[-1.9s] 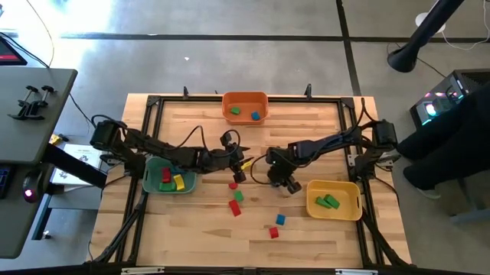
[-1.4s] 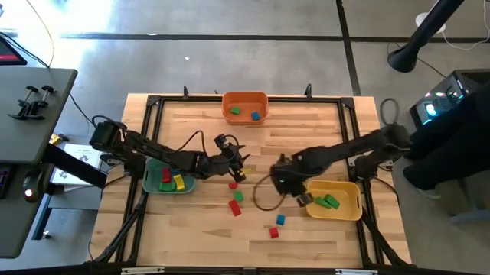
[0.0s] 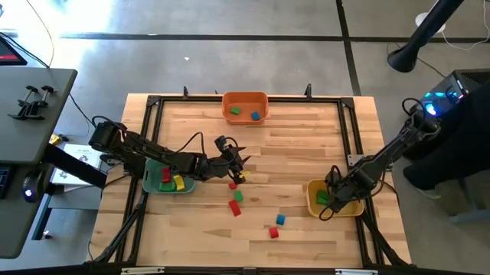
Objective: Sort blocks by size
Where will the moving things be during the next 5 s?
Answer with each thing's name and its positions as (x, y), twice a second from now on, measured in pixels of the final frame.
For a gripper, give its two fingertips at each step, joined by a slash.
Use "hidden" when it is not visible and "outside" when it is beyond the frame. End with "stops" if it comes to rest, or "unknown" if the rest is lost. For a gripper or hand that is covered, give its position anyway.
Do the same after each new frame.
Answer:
robot's left gripper: (246, 148)/(250, 155) (248, 150)/(251, 157) (246, 157)/(246, 168) (229, 180)/(229, 189) (229, 179)/(230, 190) (234, 180)/(236, 189) (233, 181)/(234, 187) (238, 184)/(238, 186) (246, 133)/(247, 136) (239, 103)/(240, 106) (241, 107)/(242, 109)
robot's right gripper: (334, 200)/(340, 192) (321, 191)/(325, 180) (285, 187)/(286, 173) (276, 170)/(277, 157) (277, 172)/(278, 159) (276, 173)/(277, 161) (276, 173)/(277, 161) (276, 175)/(277, 162) stops

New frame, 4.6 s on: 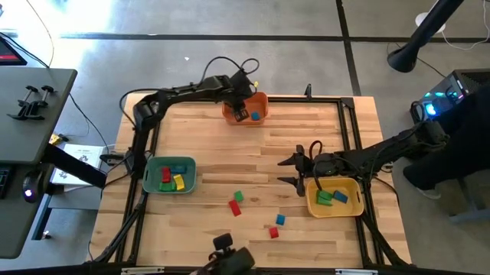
robot's left gripper: (240, 104)/(241, 107) (242, 107)/(243, 109) (244, 103)/(246, 109) (261, 111)/(263, 116) (276, 158)/(275, 163) (257, 183)/(257, 188) (245, 198)/(245, 203) (242, 202)/(241, 207) stops
robot's right gripper: (277, 178)/(277, 165) (277, 178)/(277, 165) (277, 178)/(278, 165) (277, 178)/(278, 166) (277, 178)/(278, 165) (273, 185)/(274, 172) (253, 213)/(252, 199) (278, 225)/(273, 212) (293, 228)/(283, 218) (287, 222)/(278, 212) (285, 224)/(277, 215)

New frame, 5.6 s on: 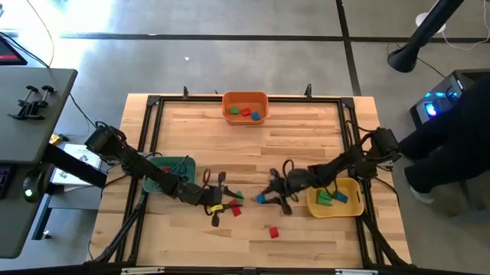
small blue cube: (260, 199) (256, 191) (249, 194) (246, 196) hidden hidden hidden hidden hidden (243, 107) (243, 107)
robot's left gripper: (244, 200)/(243, 205) (251, 194)/(248, 205) (255, 188)/(252, 200) (254, 194)/(252, 200) (248, 184)/(248, 187) (250, 137)/(251, 140) (244, 106)/(245, 108) (241, 104)/(243, 108) (251, 106)/(253, 114) (274, 193)/(270, 199) (252, 189)/(251, 195)
robot's right gripper: (262, 203)/(260, 197) (256, 193)/(254, 188) (250, 199)/(248, 194) (248, 199)/(246, 193) (250, 189)/(249, 181) (259, 173)/(262, 165) (258, 178)/(261, 169) (258, 179)/(262, 171) (261, 178)/(264, 169) (263, 187)/(266, 178) (263, 191)/(266, 182)

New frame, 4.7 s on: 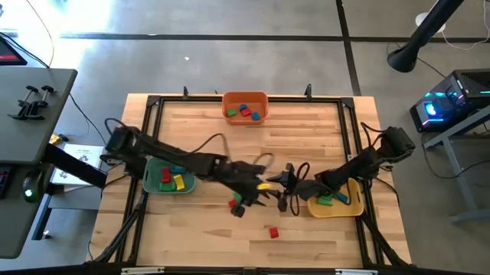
robot's left gripper: (269, 200)/(266, 206) (242, 196)/(240, 202) (238, 201)/(233, 209) (236, 205)/(230, 213) (226, 205)/(222, 215) (230, 201)/(225, 213) (230, 201)/(224, 213) (233, 201)/(236, 213) (233, 201)/(238, 212) (228, 203)/(231, 210) (234, 202)/(235, 207)
robot's right gripper: (264, 190)/(266, 180) (263, 191)/(266, 182) (260, 180)/(263, 172) (260, 176)/(263, 168) (260, 177)/(263, 169) (260, 177)/(263, 169) (260, 177)/(263, 169) (260, 177)/(263, 169) (261, 179)/(264, 171) (261, 179)/(264, 171) (260, 205)/(256, 194)

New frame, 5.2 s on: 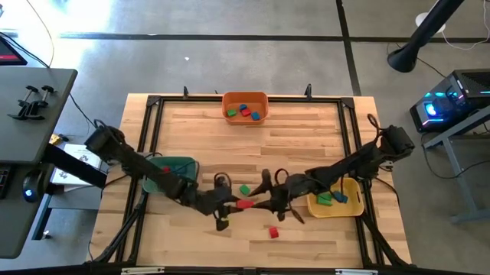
long red block: (245, 204) (249, 203) (253, 203) hidden hidden hidden hidden (331, 195) hidden hidden hidden
robot's left gripper: (241, 202)/(242, 208) (248, 200)/(248, 205) (250, 201)/(250, 206) (253, 198)/(253, 204) (249, 193)/(249, 205) (234, 177)/(238, 188) (234, 177)/(238, 188) (234, 177)/(238, 188) (236, 179)/(239, 190) (247, 190)/(249, 201) (249, 189)/(250, 201)
robot's right gripper: (253, 206)/(249, 196) (255, 208)/(250, 203) (254, 205)/(251, 197) (250, 201)/(249, 197) (259, 200)/(259, 197) (320, 202)/(321, 198) (326, 196)/(328, 193) (329, 199)/(334, 191) (312, 181)/(317, 171) (281, 194)/(284, 183) (270, 198)/(271, 187)

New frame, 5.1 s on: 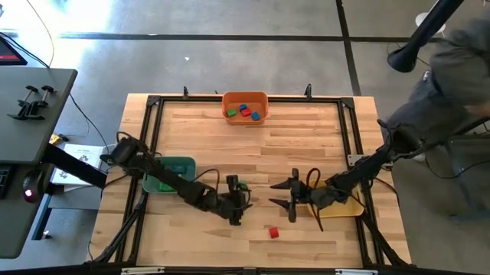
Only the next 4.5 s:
small green cube: (243, 186) hidden hidden hidden (251, 187) (244, 191) (252, 195) (252, 195) (251, 195) hidden
robot's left gripper: (251, 190)/(252, 203) (246, 183)/(247, 195) (245, 182)/(246, 191) (253, 185)/(254, 188) (258, 187)/(257, 189) (248, 191)/(249, 193) (256, 190)/(257, 195) (253, 177)/(254, 185) (226, 164)/(231, 173) (218, 164)/(224, 173)
robot's right gripper: (269, 199)/(270, 188) (267, 197)/(269, 186) (267, 198)/(269, 187) (268, 201)/(268, 190) (258, 209)/(256, 198) (260, 209)/(257, 197) (262, 209)/(260, 197) (257, 207)/(255, 196) (251, 204)/(250, 192) (242, 176)/(243, 172)

